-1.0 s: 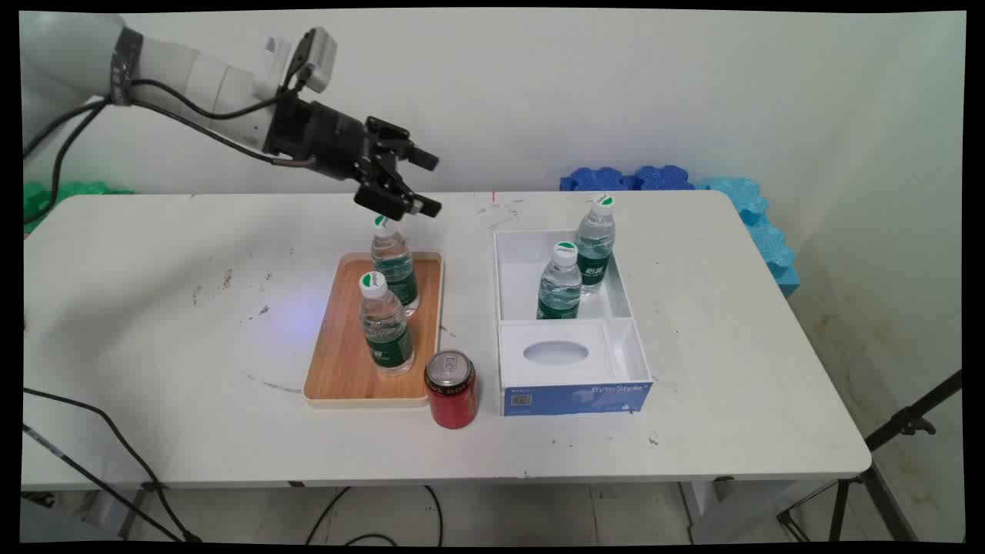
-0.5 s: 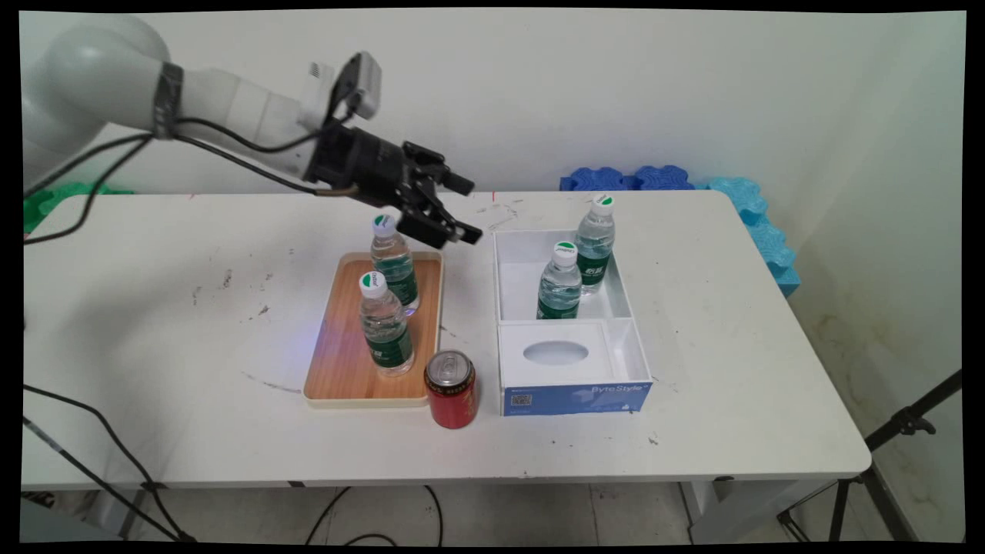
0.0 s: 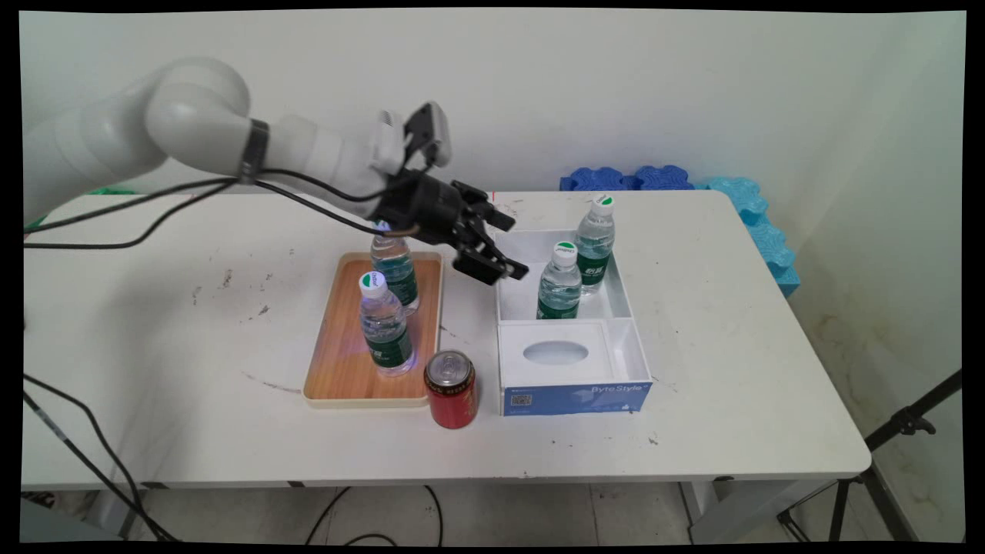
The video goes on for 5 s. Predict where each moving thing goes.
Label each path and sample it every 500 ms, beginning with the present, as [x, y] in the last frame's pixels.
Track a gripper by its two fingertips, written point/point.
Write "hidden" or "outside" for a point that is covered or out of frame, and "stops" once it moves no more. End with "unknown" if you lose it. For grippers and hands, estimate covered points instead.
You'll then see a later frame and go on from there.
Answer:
clear water bottle with green label: [559, 289] [559, 289] [561, 286] [563, 282] [562, 259] [542, 231] [473, 185] [392, 177] [330, 193] [309, 220] [311, 253]
black robot gripper: [525, 272]/[512, 223] [554, 297]/[540, 251] [569, 296]/[554, 257] [583, 292]/[566, 260] [583, 269]/[564, 234] [562, 240]/[547, 203] [489, 194]/[479, 157] [401, 188]/[396, 151] [335, 204]/[348, 166] [313, 230]/[330, 193] [315, 263]/[331, 226]

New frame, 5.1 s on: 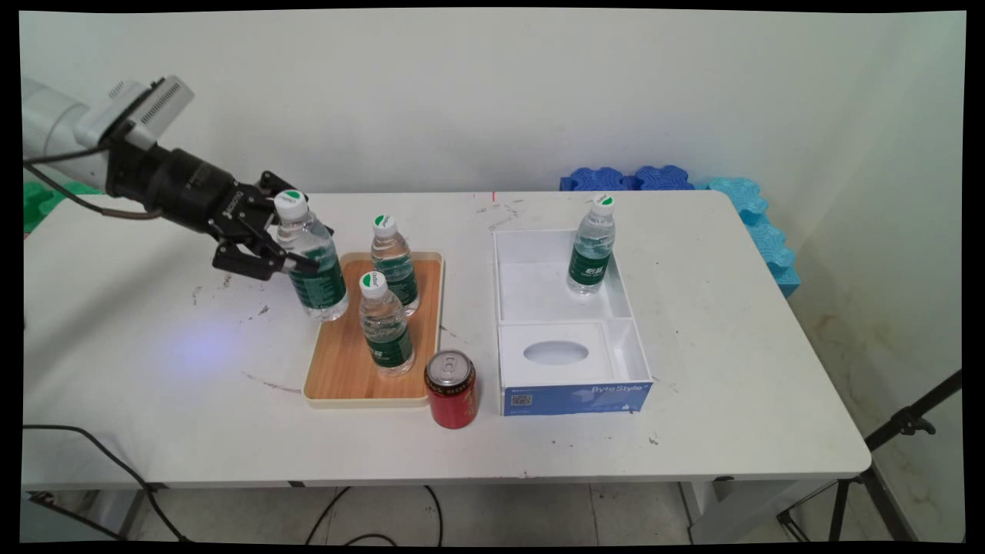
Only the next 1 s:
clear water bottle with green label: [311, 257] [323, 289] [339, 306]
black robot gripper: [315, 268]/[331, 231] [329, 300]/[341, 263] [348, 319]/[354, 282]

